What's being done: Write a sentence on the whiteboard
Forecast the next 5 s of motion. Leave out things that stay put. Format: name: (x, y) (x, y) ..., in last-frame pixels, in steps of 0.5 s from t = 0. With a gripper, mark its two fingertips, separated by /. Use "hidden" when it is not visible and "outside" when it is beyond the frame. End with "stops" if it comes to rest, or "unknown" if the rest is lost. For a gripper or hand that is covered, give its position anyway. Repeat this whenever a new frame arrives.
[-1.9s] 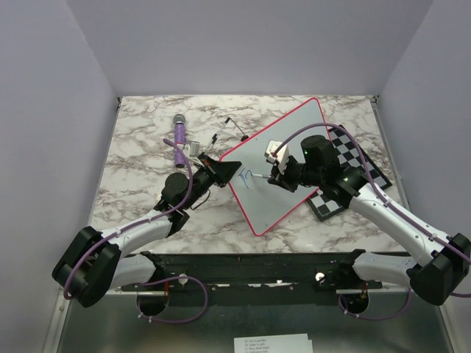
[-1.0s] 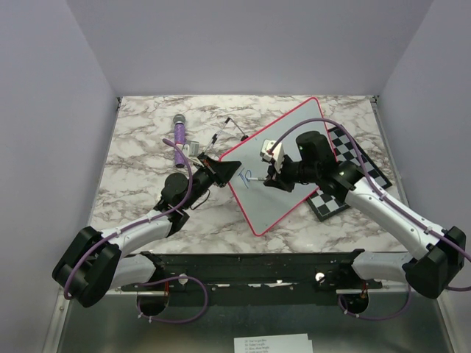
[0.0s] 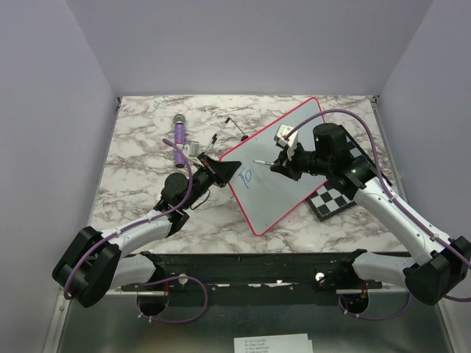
white marker pen: (269, 163) (268, 160) (267, 158) (268, 160) (270, 168) (274, 179) (272, 174) (269, 174) (268, 178) (270, 181) (273, 179)
robot's right gripper: (271, 166)/(272, 165) (271, 162)/(272, 161) (269, 160)/(270, 158) (269, 162)/(270, 160) (273, 171)/(273, 169) (278, 183)/(278, 182) (274, 175)/(274, 174) (270, 176)/(271, 174) (270, 179)/(271, 178) (273, 184)/(274, 182) (276, 181)/(277, 179)

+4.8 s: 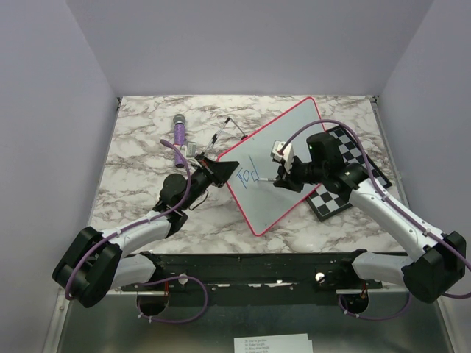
white marker pen: (272, 180) (274, 178) (276, 177) (276, 176) (275, 170) (273, 165) (274, 167) (276, 172) (275, 170) (277, 166) (279, 163)
robot's right gripper: (275, 182)/(276, 180) (276, 179)/(277, 178) (277, 180)/(278, 178) (279, 179)/(280, 178) (276, 172)/(277, 171) (275, 168)/(276, 166) (277, 173)/(278, 171) (279, 177)/(280, 176) (278, 173)/(278, 171) (279, 169)/(280, 167) (282, 164)/(283, 162)

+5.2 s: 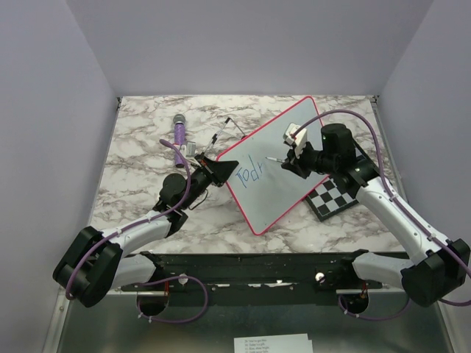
white marker pen: (280, 161) (280, 163) (278, 165) (277, 166) (277, 167) (276, 168) (275, 166) (275, 167) (276, 172) (278, 173) (278, 166)
robot's right gripper: (283, 164)/(283, 162) (281, 166)/(282, 164) (280, 168)/(281, 166) (279, 169)/(280, 168) (279, 169)/(280, 168) (278, 171)/(279, 170) (278, 169)/(279, 168) (277, 170)/(277, 168) (277, 176)/(278, 174) (280, 176)/(281, 174) (280, 168)/(281, 167)

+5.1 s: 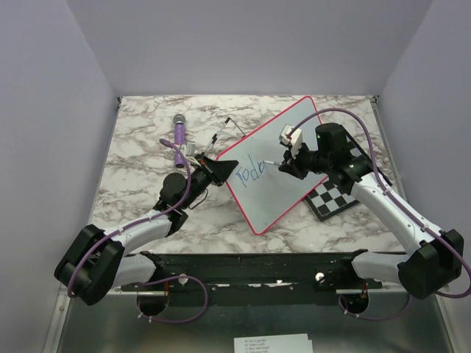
white marker pen: (278, 164) (279, 165) (281, 168) (282, 161) (281, 161) (283, 165) (284, 161) (283, 160) (286, 171) (285, 178) (284, 173)
robot's right gripper: (280, 167)/(281, 165) (279, 167)/(280, 165) (283, 171)/(284, 169) (283, 163)/(284, 162) (283, 164)/(283, 163) (284, 169)/(285, 168) (286, 161)/(287, 160) (285, 161)/(286, 160) (288, 174)/(289, 173) (288, 182)/(288, 181) (285, 175)/(286, 174)

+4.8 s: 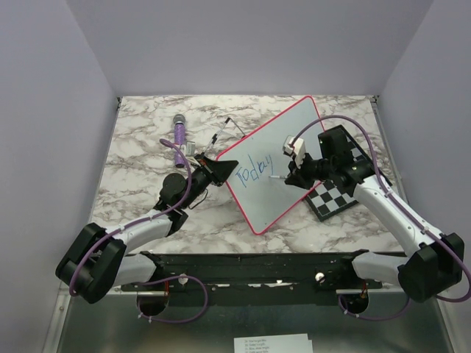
white marker pen: (284, 177) (285, 164) (287, 151) (287, 150) (289, 149) (290, 149) (290, 151) (291, 154) (293, 160) (294, 159) (307, 144)
robot's right gripper: (286, 180)/(287, 179) (288, 166)/(289, 165) (288, 154)/(289, 153) (288, 155)/(289, 153) (292, 152)/(293, 151) (292, 153)/(293, 152) (290, 155)/(291, 154) (292, 158)/(293, 157) (295, 163)/(296, 161) (293, 168)/(294, 167) (309, 148)/(310, 147)

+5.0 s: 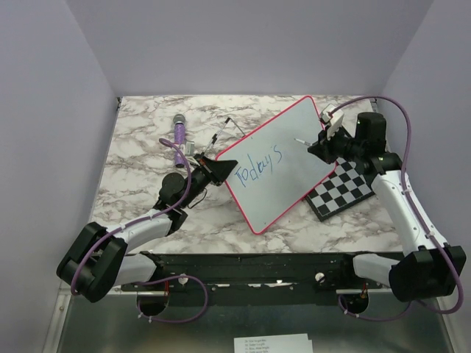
white marker pen: (308, 144) (306, 143) (305, 147) (304, 145) (303, 145) (302, 147) (301, 151) (303, 153) (305, 150) (305, 145) (304, 143)
robot's right gripper: (309, 148)/(310, 147) (309, 147)/(310, 146) (306, 150)/(307, 149) (306, 148)/(307, 147) (304, 148)/(305, 147) (303, 149)/(304, 148) (302, 155)/(303, 154) (305, 156)/(306, 155) (306, 152)/(307, 151) (306, 147)/(307, 146) (304, 147)/(305, 146)

